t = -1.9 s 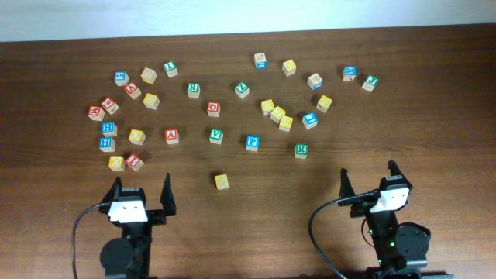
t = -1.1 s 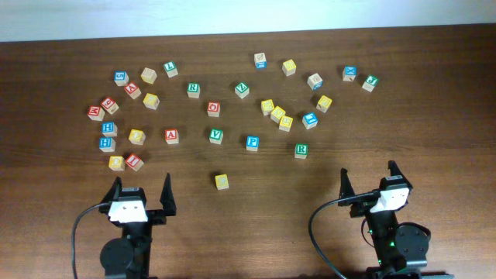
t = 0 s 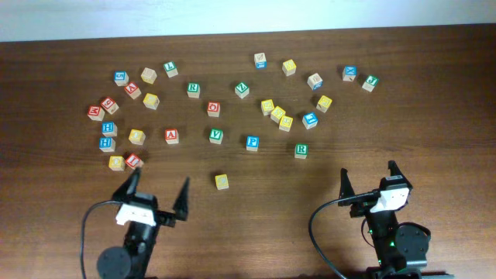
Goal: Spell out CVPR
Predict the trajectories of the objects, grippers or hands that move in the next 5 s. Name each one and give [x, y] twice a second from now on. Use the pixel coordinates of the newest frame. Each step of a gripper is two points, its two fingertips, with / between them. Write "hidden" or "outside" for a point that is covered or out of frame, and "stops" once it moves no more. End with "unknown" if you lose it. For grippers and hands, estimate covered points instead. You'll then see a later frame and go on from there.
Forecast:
yellow C letter block: [222, 182] [222, 182] [222, 182] [222, 182] [219, 183] [210, 185] stops
green V letter block: [216, 136] [216, 136] [216, 136] hidden hidden hidden hidden hidden [215, 137] [212, 142] [212, 148]
robot's left gripper: [140, 168]/[183, 178] [157, 125]/[196, 144] [187, 188]/[224, 178] [212, 189]/[233, 184] [218, 187]/[224, 187] [207, 187]/[213, 187] [200, 191]/[223, 190] [203, 118]/[228, 122] [210, 133]/[221, 135] [209, 139]/[216, 141] [220, 155]/[227, 155]

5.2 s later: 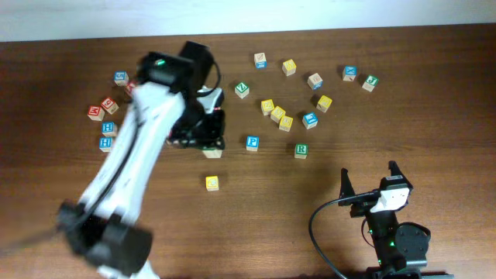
green V letter block: [212, 150] [227, 176] [232, 181] [232, 183] [232, 183] [232, 183] [232, 183] [232, 183] hidden hidden hidden
blue P letter block: [253, 143] [253, 143] [253, 143] [253, 143] [253, 143] hidden [252, 172] [250, 178] stops
robot's left gripper: [211, 148]/[218, 148] [228, 183]/[235, 182] [228, 182]/[235, 181] [228, 168]/[243, 166] [241, 139]/[258, 139] [244, 144]/[251, 144] [256, 181]/[263, 182] [244, 178]/[255, 178] [244, 143]/[266, 143] [281, 144]/[305, 147] [291, 146]/[309, 149]

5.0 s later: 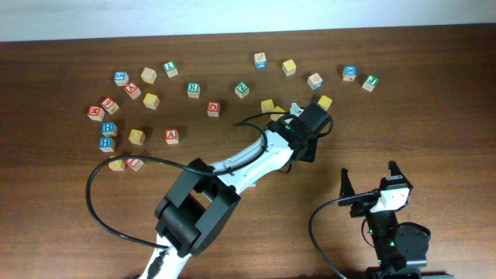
robot's left gripper: [291, 146]/[309, 149] [294, 149]/[304, 151] [279, 161]/[287, 162] [261, 174]/[271, 174] [259, 168]/[277, 168] [166, 150]/[186, 146] [130, 178]/[149, 171] [176, 189]/[176, 189] [192, 191]/[192, 191] [204, 187]/[204, 187] [214, 185]/[214, 185]
robot's right gripper: [345, 169]/[385, 164] [345, 169]/[385, 164] [345, 169]/[385, 164] [345, 169]/[385, 164] [345, 169]/[385, 164] [327, 178]/[362, 165] [337, 167]/[371, 153] [304, 163]/[304, 163] [274, 168]/[274, 168] [272, 176]/[272, 176] [266, 183]/[266, 183]

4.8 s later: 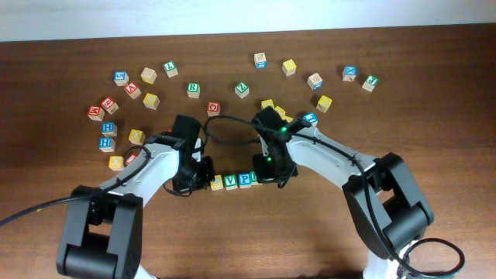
robot's left gripper: [207, 186]/[207, 186] [215, 182]/[215, 182] [196, 178]/[196, 178] [191, 178]/[191, 178] [191, 176]/[191, 176] [218, 161]/[218, 161] [224, 169]/[224, 169] [224, 170]/[224, 170] [204, 162]/[204, 162] [209, 183]/[209, 183] [212, 181]/[212, 181]
robot's right gripper: [264, 179]/[264, 179] [265, 182]/[265, 182] [281, 169]/[281, 169] [258, 165]/[258, 165] [262, 164]/[262, 164] [285, 152]/[285, 152] [286, 152]/[286, 152] [286, 152]/[286, 152] [287, 161]/[288, 161] [264, 180]/[264, 180] [263, 180]/[263, 180]

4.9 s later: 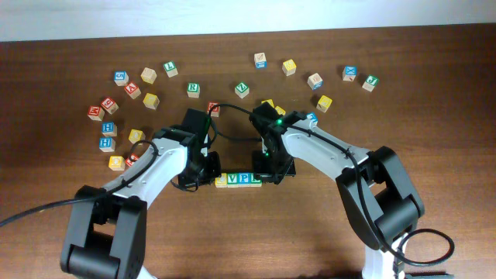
robot's left gripper: [212, 181]/[212, 181] [196, 180]/[196, 180] [159, 168]/[195, 155] [159, 168]/[195, 155] [158, 168]/[195, 155] [158, 168]/[195, 155] [158, 168]/[195, 155] [156, 166]/[193, 153] [144, 171]/[182, 172] [128, 174]/[171, 176] [111, 182]/[153, 174]
robot's right gripper: [263, 180]/[263, 180] [283, 174]/[283, 174] [316, 189]/[361, 188] [331, 158]/[374, 163] [349, 164]/[389, 161] [343, 166]/[381, 165] [345, 168]/[386, 166] stops

